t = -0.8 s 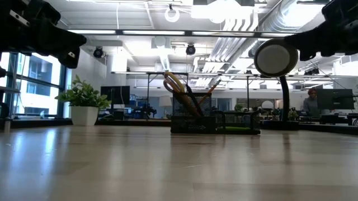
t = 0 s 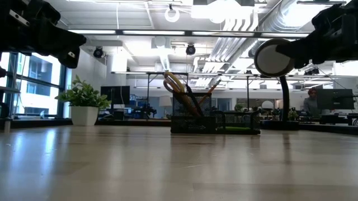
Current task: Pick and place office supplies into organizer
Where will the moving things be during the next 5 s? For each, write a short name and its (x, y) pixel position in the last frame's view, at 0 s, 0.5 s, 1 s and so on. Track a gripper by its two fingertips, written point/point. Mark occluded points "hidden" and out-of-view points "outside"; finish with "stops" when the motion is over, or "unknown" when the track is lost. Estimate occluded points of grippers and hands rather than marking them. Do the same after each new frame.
robot's right gripper: (275, 50)/(275, 50) (276, 57)/(276, 57) stops

